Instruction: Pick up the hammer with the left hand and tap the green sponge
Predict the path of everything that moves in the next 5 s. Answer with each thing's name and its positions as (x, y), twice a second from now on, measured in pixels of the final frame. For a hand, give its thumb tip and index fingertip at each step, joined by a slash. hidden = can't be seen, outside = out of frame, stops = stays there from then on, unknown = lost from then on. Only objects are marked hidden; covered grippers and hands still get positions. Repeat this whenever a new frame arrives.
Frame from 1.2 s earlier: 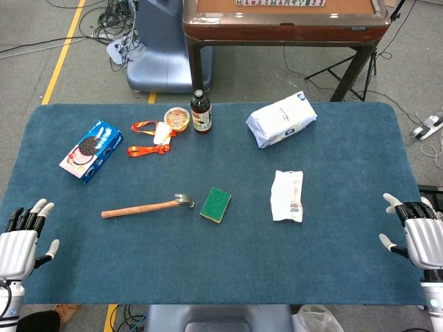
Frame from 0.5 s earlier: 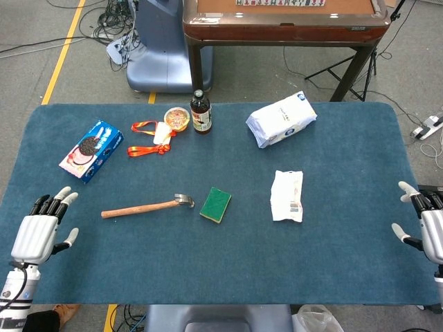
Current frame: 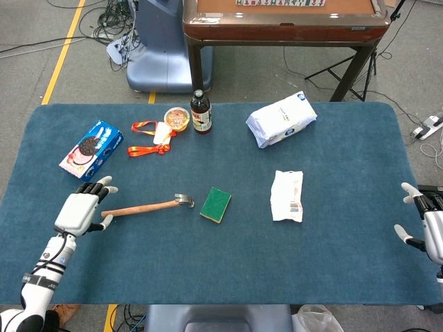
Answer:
wooden-handled claw hammer: (150, 207) (150, 207) (150, 207) (150, 207) (150, 207) (150, 207) (149, 208) (149, 207) (149, 204) (153, 200) (162, 194)
left robot hand: (111, 215)/(117, 190) (134, 215)/(139, 192) (146, 215)/(151, 194) (153, 216)/(158, 196) (158, 217)/(162, 199) (160, 216)/(164, 201) (162, 213)/(165, 202) (162, 210)/(165, 202) (164, 206)/(167, 199) (169, 201)/(172, 193) (178, 197)/(182, 189)
right robot hand: (395, 225)/(402, 184) (398, 227)/(405, 186) (401, 229)/(408, 188) (404, 232)/(412, 190) (407, 233)/(416, 192) (409, 234)/(419, 193) (410, 235)/(420, 194) (410, 235)/(421, 194) (410, 235)/(420, 194) (409, 235)/(418, 193) (407, 233)/(415, 191)

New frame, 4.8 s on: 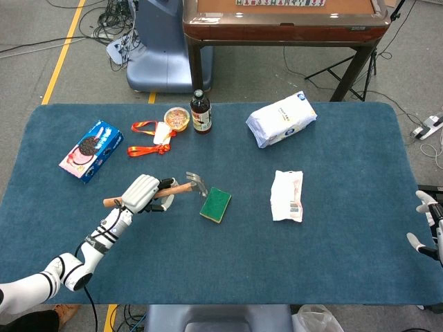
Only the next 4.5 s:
wooden-handled claw hammer: (157, 194) (170, 196) (171, 199) (172, 195) (174, 193) (173, 196) (153, 196) (137, 199) (142, 210) (142, 210)
left robot hand: (172, 195)/(176, 186) (186, 201)/(191, 194) (188, 204)/(194, 198) (188, 199)/(194, 193) (190, 197)/(196, 191) (188, 199)/(195, 193) (170, 198)/(174, 191) (158, 201)/(161, 193) (147, 203)/(152, 171) (93, 210)/(87, 176)
right robot hand: (408, 234)/(417, 192) (405, 232)/(413, 190) (407, 234)/(415, 192) (409, 235)/(418, 193) (410, 235)/(419, 193) (410, 235)/(419, 193) (409, 234)/(418, 192) (407, 234)/(416, 192) (406, 233)/(415, 191) (389, 232)/(390, 194)

